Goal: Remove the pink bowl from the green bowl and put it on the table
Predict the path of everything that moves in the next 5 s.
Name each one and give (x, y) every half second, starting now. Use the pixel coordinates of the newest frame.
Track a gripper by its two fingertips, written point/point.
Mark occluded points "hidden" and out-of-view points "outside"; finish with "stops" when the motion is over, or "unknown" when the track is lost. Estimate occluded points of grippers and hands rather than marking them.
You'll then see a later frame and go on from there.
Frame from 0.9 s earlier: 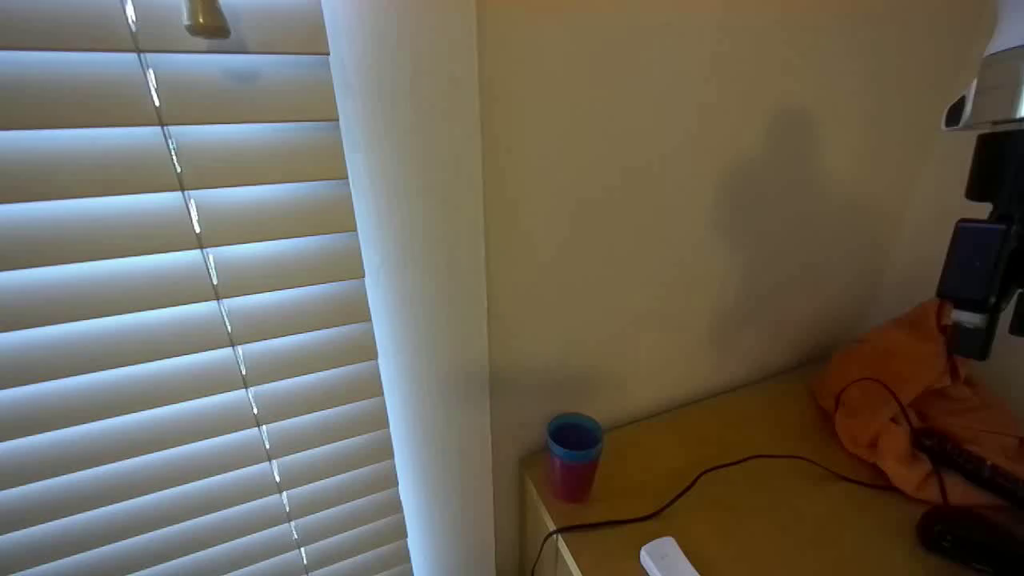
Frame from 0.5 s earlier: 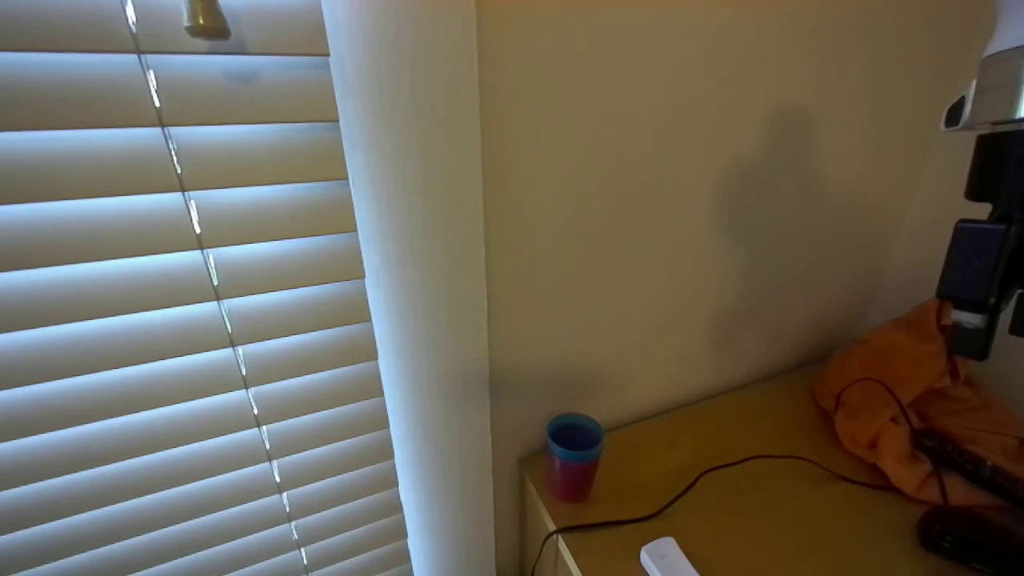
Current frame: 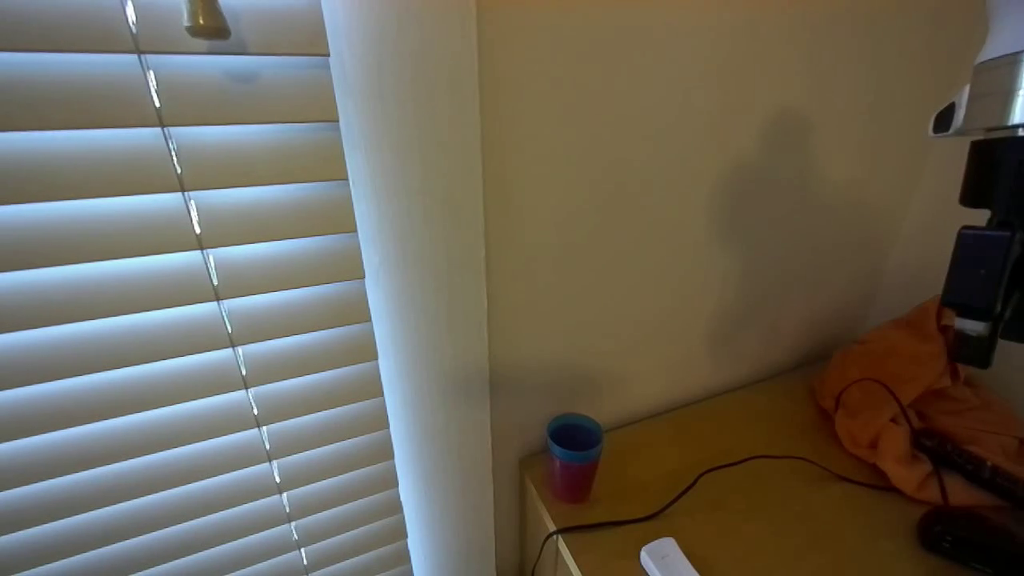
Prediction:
gripper: (1019, 343)/(975, 366) (959, 427)/(951, 472) outside outside outside outside outside outside outside outside outside

